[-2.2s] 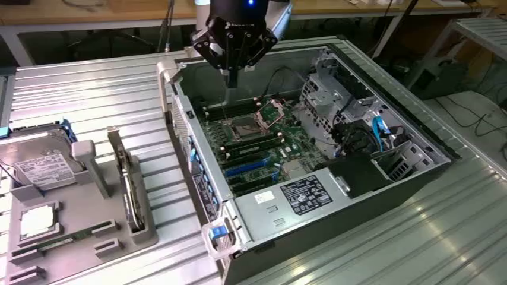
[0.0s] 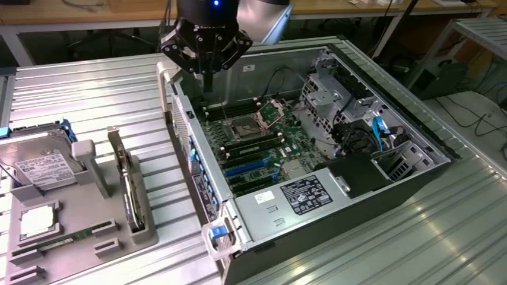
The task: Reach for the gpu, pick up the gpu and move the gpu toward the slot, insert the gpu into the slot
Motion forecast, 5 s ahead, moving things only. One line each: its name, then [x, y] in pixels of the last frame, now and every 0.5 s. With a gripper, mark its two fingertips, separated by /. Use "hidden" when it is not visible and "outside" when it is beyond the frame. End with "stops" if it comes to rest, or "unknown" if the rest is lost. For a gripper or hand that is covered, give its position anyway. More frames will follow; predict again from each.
gripper: [207, 86]/[207, 86] [203, 87]/[202, 87] [196, 88]/[196, 88] [189, 90]/[189, 90] [182, 91]/[181, 91] [176, 92]/[176, 92] [170, 93]/[170, 93] [163, 94]/[162, 94] [157, 96]/[156, 96] [149, 97]/[149, 97] [143, 98]/[142, 98]

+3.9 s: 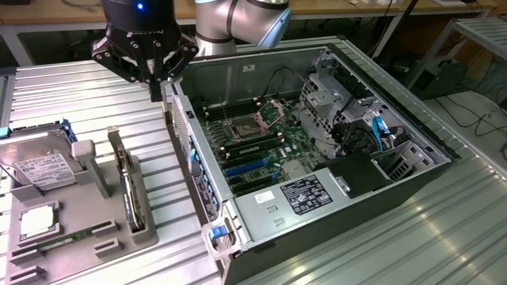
gripper: [158, 95]/[157, 95] [151, 97]/[150, 97] [144, 98]/[144, 98] [138, 99]/[138, 99] [128, 101]/[128, 101] [121, 102]/[121, 102] [110, 105]/[110, 105] [98, 107]/[98, 107] [92, 109]/[92, 109] stops

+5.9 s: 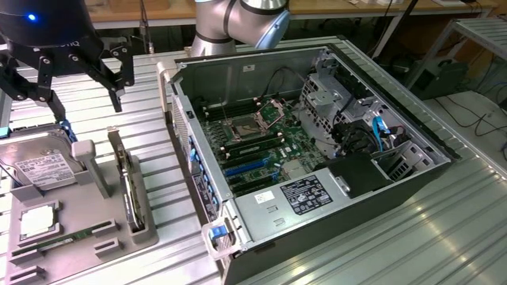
gripper: [116, 106]/[65, 114] [117, 113]/[66, 122] [120, 121]/[70, 132] [123, 127]/[74, 138] [125, 133]/[78, 144] [127, 137]/[80, 149] [128, 139]/[81, 150] [129, 143]/[83, 154] [131, 145]/[85, 156] [132, 148]/[88, 159] [132, 150]/[88, 161]

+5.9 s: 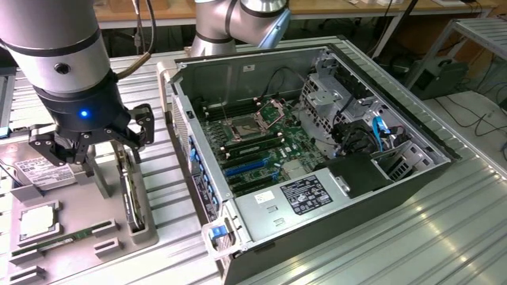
gripper: [136, 157]/[93, 168] [137, 160]/[95, 172] [139, 165]/[98, 177] [141, 169]/[100, 181] [142, 172]/[103, 184] [144, 175]/[105, 187] [145, 181]/[108, 192] [146, 184]/[109, 196] [146, 184]/[109, 196] [139, 187]/[117, 194] [138, 188]/[120, 194]

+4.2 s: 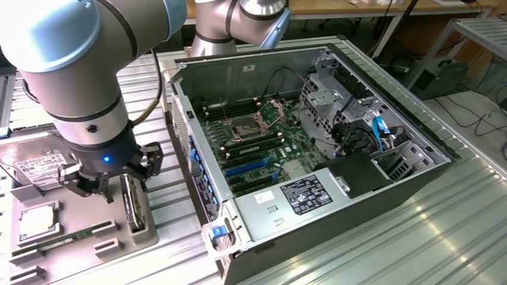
graphics card: [128, 182] [128, 182] [128, 182] [128, 182] [128, 182] [128, 182] [128, 182] [126, 179] [123, 174] [117, 166] [112, 158]
gripper: [145, 185]/[111, 195] [138, 188]/[120, 194] [138, 188]/[120, 194] [136, 189]/[122, 193] [134, 189]/[124, 193] [134, 189]/[124, 193] [134, 189]/[124, 192] [133, 187]/[122, 190] [131, 181]/[120, 184] [126, 170]/[114, 173] [121, 156]/[108, 160]

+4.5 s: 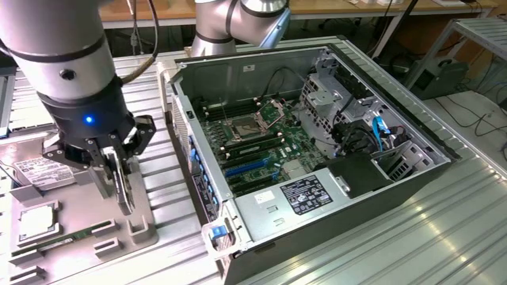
graphics card: [117, 166] [112, 158] [108, 150] [103, 141] [98, 128] [99, 121] [106, 115] [127, 110] [149, 106] [173, 103] [184, 101]
gripper: [126, 170]/[114, 173] [121, 156]/[108, 160] [117, 147]/[104, 151] [113, 136]/[98, 140] [106, 119]/[90, 122] [102, 110]/[86, 113] [115, 107]/[99, 111] [136, 104]/[121, 107] [156, 101]/[142, 103] [176, 98]/[162, 100] [186, 96]/[173, 99]

